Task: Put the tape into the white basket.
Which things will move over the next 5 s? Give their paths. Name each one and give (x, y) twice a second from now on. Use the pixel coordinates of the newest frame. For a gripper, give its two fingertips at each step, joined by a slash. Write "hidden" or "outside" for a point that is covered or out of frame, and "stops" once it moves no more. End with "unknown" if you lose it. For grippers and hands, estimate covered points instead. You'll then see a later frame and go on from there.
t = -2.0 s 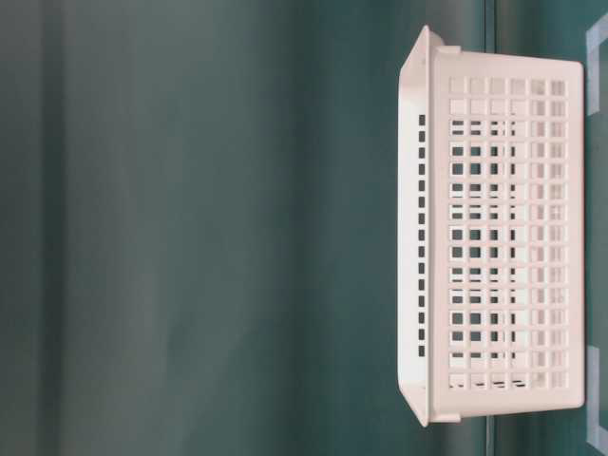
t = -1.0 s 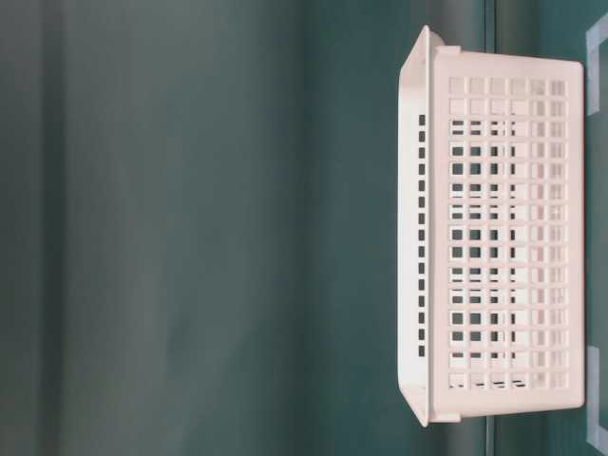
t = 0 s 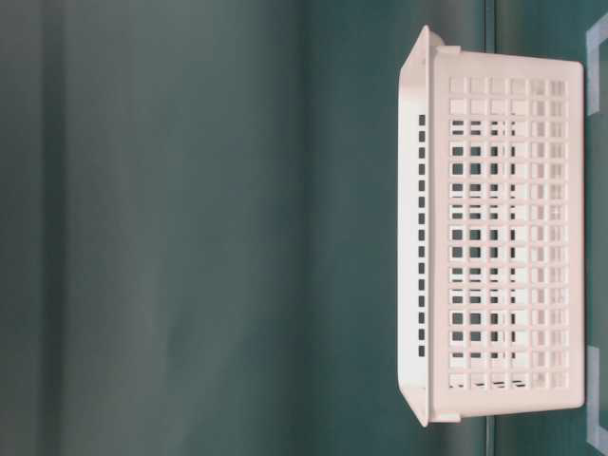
black gripper: outside outside (550, 18)/(542, 0) (579, 26)/(576, 0) (606, 34)/(606, 0) (606, 40)/(606, 0) (606, 38)/(606, 0) (606, 35)/(606, 8) (606, 33)/(606, 15) (599, 35)/(601, 17) (555, 38)/(568, 15)

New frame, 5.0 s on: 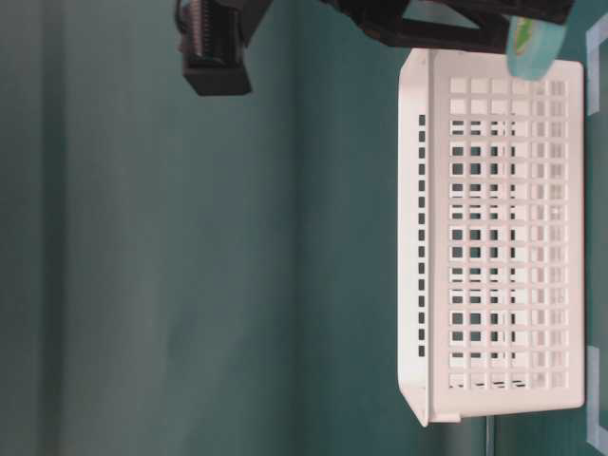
teal tape roll: (537, 34) (497, 44) (424, 93) (388, 114) (388, 134) (418, 141) (527, 155) (548, 158) stops
black gripper: (555, 38)/(568, 15) (514, 46)/(525, 25) (437, 99)/(446, 87) (401, 120)/(407, 115) (402, 141)/(407, 138) (409, 147)/(413, 144) (401, 154)/(408, 153) (352, 141)/(378, 144) (305, 118)/(330, 104) (322, 62)/(346, 25) outside

